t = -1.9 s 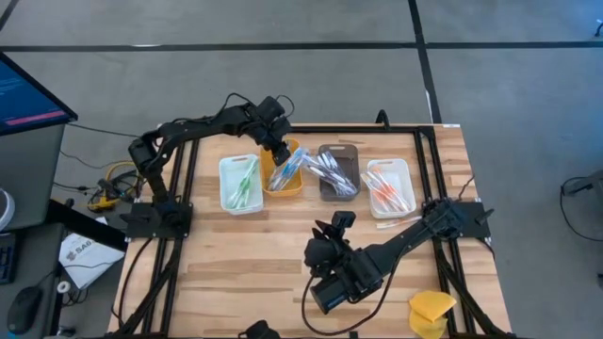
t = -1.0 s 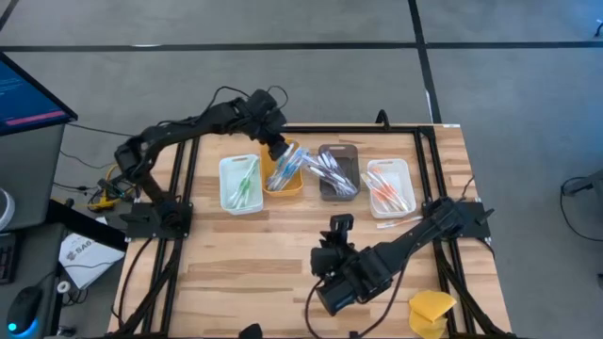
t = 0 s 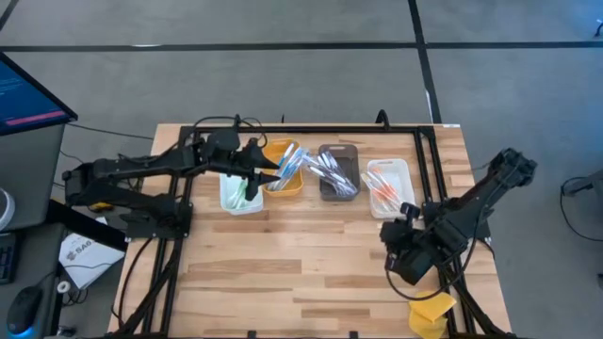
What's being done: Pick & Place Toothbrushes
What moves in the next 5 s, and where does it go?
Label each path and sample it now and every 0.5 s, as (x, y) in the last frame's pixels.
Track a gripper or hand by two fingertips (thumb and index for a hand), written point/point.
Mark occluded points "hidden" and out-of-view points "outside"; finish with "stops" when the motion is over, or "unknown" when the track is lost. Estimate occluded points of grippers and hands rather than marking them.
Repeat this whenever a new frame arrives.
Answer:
robot's right gripper: (381, 235)/(383, 228) (385, 244)/(387, 238) (388, 236)/(389, 230) (384, 227)/(386, 221) (383, 223)/(385, 217) (381, 230)/(382, 224) (380, 228)/(382, 222) (380, 232)/(380, 230) (381, 230)/(381, 230) (379, 232)/(379, 232) (382, 228)/(382, 228)

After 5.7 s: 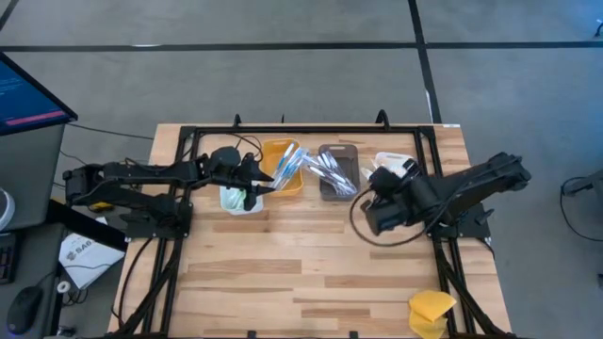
robot's left gripper: (274, 180)/(275, 189) (272, 184)/(273, 192) (274, 182)/(274, 190) (274, 181)/(275, 190) (274, 181)/(275, 190) (274, 181)/(275, 190) (274, 181)/(275, 190) (274, 181)/(275, 190) (275, 179)/(275, 188) (267, 190)/(267, 191) (246, 195)/(246, 195)
robot's right gripper: (377, 178)/(377, 178) (403, 158)/(403, 158) (400, 155)/(400, 155) (401, 156)/(401, 156) (394, 159)/(394, 159) (392, 164)/(392, 164) (390, 164)/(391, 163) (387, 165)/(394, 163) (382, 176)/(393, 170) (381, 198)/(382, 198) (366, 217)/(366, 217)

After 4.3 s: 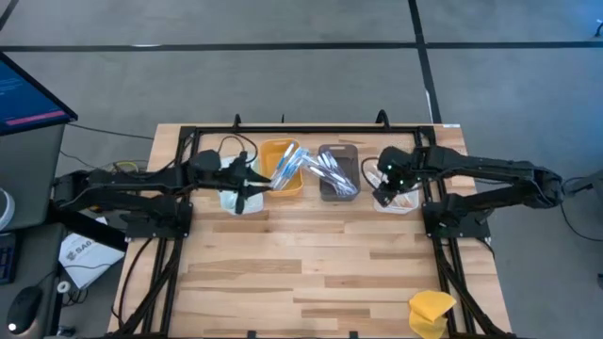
robot's left gripper: (272, 182)/(272, 188) (256, 195)/(256, 195) (241, 195)/(241, 196) (238, 205)/(238, 205) (238, 214)/(238, 214) (237, 208)/(237, 208) (240, 198)/(240, 198) (244, 204)/(244, 204) (245, 208)/(245, 208) (242, 203)/(242, 203) (237, 198)/(237, 199)
robot's right gripper: (380, 191)/(385, 186) (369, 212)/(369, 212) (369, 208)/(369, 208) (376, 208)/(376, 208) stops

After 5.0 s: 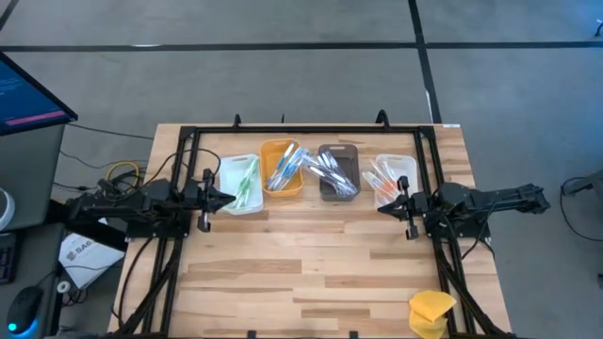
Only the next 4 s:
human hand: outside outside outside (0, 322)/(8, 300) (1, 315)/(15, 292) (2, 313)/(19, 291) (3, 316)/(20, 294) stops

